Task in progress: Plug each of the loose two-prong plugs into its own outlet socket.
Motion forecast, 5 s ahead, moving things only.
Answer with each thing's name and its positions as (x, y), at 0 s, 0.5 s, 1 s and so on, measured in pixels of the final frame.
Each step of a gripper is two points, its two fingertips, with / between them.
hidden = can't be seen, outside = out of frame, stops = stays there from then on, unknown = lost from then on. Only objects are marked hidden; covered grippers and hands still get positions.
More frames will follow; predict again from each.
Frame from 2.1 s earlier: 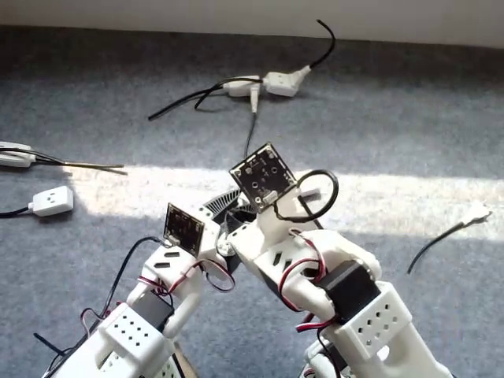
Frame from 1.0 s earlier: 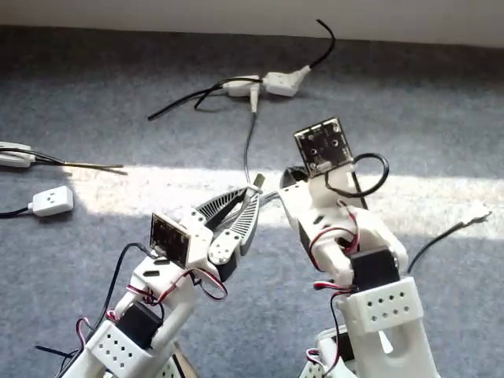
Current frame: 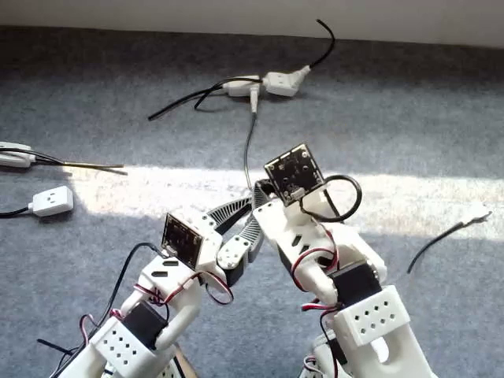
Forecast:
white two-prong plug with black cord: hidden (254, 201) (270, 203) (278, 205) hidden hidden hidden hidden hidden (266, 206) (270, 203)
left gripper: (255, 196)/(265, 202) (253, 194)/(263, 200) (241, 188)/(252, 192) (240, 194)/(258, 200) (259, 197)/(280, 210) (271, 194)/(289, 210) (273, 194)/(288, 208) (273, 194)/(287, 206) (266, 196)/(280, 206) (262, 196)/(275, 205) (266, 194)/(279, 203)
right gripper: (260, 184)/(269, 180) (265, 171)/(275, 168) (290, 171)/(301, 168) (302, 174)/(313, 172) (301, 180)/(312, 178) (299, 182)/(310, 180) (299, 180)/(310, 178) (299, 181)/(310, 178) stops

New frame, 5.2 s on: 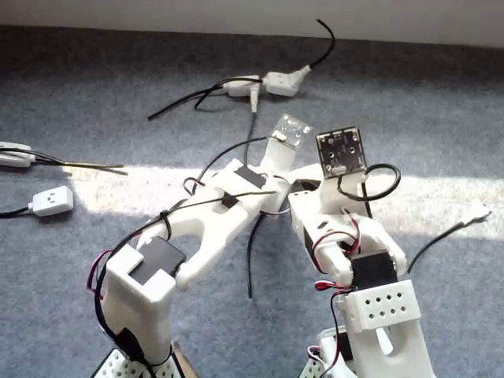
white two-prong plug with black cord: (271, 202) (248, 228) (224, 253) (220, 256) (215, 253) (209, 249) (204, 245) (204, 242) (202, 239) (197, 237) (192, 235)
left gripper: (268, 193)/(280, 202) (244, 218)/(256, 227) (220, 243)/(231, 252) (216, 247)/(227, 256) (212, 244)/(224, 253) (205, 242)/(217, 250) (198, 239)/(211, 245) (197, 236)/(210, 242) (195, 234)/(209, 239) (189, 232)/(203, 236) (184, 231)/(197, 234)
right gripper: (298, 184)/(309, 182) (316, 177)/(327, 175) (335, 169)/(346, 169) (338, 168)/(349, 168) (336, 168)/(347, 168) stops

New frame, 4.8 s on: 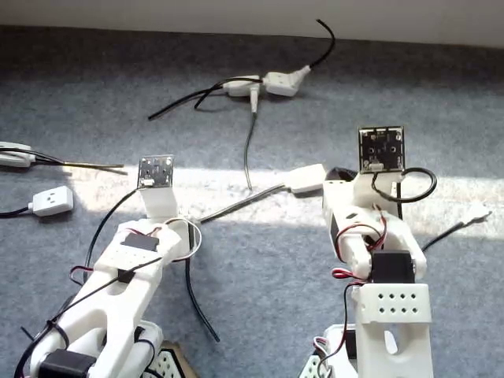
white two-prong plug with black cord: (191, 235) (192, 235) (204, 212) (225, 182) hidden hidden hidden (278, 195) (283, 180) (290, 162) (296, 143)
left gripper: (184, 231)/(197, 234) (185, 231)/(198, 234) (198, 206)/(211, 211) (219, 176)/(234, 182) (246, 175)/(258, 182) (273, 174)/(283, 182) (277, 178)/(287, 189) (276, 185)/(287, 197) (280, 172)/(292, 184) (286, 155)/(297, 166) (292, 138)/(303, 148)
right gripper: (335, 171)/(346, 171) (335, 171)/(346, 171) (336, 171)/(347, 171) (338, 171)/(349, 171) (305, 177)/(316, 176) (273, 183)/(283, 180) (277, 175)/(287, 172) (290, 162)/(301, 160) (305, 173)/(316, 172) (322, 189)/(332, 189) (338, 205)/(349, 207)

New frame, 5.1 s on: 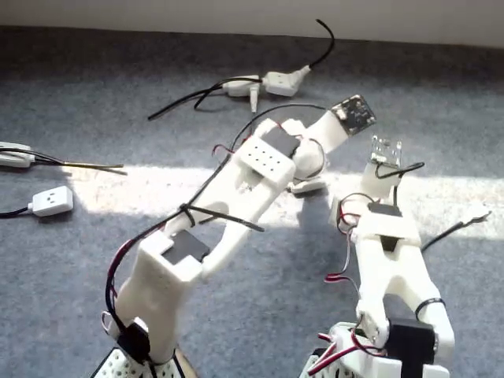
left gripper: (293, 135)/(304, 144) (293, 131)/(304, 141) (295, 130)/(305, 141) (305, 143)/(315, 154) (307, 140)/(317, 151) (307, 141)/(317, 153) (305, 142)/(315, 153) (303, 143)/(313, 154) (294, 155)/(304, 166) (285, 156)/(296, 167) (202, 136)/(214, 142)
right gripper: (342, 209)/(352, 210) (342, 208)/(352, 209) (342, 207)/(352, 209) (342, 207)/(352, 209) (342, 207)/(352, 209) (342, 207)/(353, 209) (343, 207)/(353, 208) (343, 206)/(353, 208) (342, 206)/(352, 208) (343, 206)/(353, 207) (337, 187)/(347, 188)

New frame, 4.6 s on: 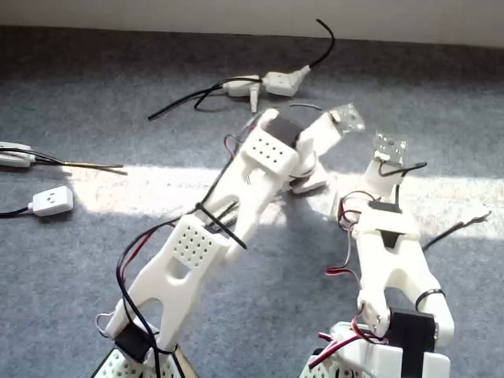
white two-prong plug with black cord: hidden hidden hidden hidden hidden hidden hidden hidden (388, 155) (409, 137) (333, 99)
white outlet socket with black cord: (305, 179) (305, 179) (305, 179) (300, 181) (293, 186) (260, 199) (241, 207) stops
left gripper: (283, 156)/(295, 166) (182, 131)/(194, 136) (139, 122)/(152, 126) (138, 124)/(151, 127) (138, 124)/(151, 127) (136, 125)/(150, 128) (177, 130)/(190, 134) (281, 141)/(294, 147) (382, 150)/(393, 160) (403, 134)/(415, 147) (324, 101)/(340, 110)
right gripper: (343, 206)/(354, 207) (335, 182)/(345, 183) (324, 168)/(335, 168) (316, 168)/(326, 168) (309, 173)/(319, 172) (284, 175)/(294, 173) (304, 178)/(314, 177) (391, 182)/(400, 185) (461, 186)/(469, 191) (457, 176)/(466, 181) (441, 135)/(451, 139)

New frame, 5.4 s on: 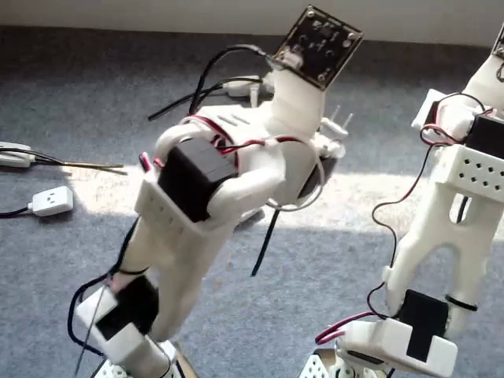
white two-prong plug with black cord: (331, 140) (306, 157) (290, 169) (285, 163) (280, 162) (279, 171) (273, 172) (266, 169) (258, 167) hidden (251, 186)
left gripper: (323, 139)/(337, 150) (298, 154)/(314, 165) (286, 161)/(301, 174) (283, 156)/(297, 169) (275, 159)/(289, 171) (277, 164)/(288, 177) (271, 165)/(282, 177) (261, 165)/(274, 176) (252, 165)/(266, 174) (247, 175)/(261, 184) (245, 180)/(259, 189)
right gripper: (432, 125)/(443, 129) (384, 137)/(395, 139) (338, 153)/(349, 152) (296, 176)/(307, 173) (285, 187)/(296, 183) (294, 171)/(305, 169) (314, 167)/(325, 165) (335, 166)/(346, 166) (356, 166)/(367, 167) (361, 169)/(372, 170) (361, 171)/(372, 172)

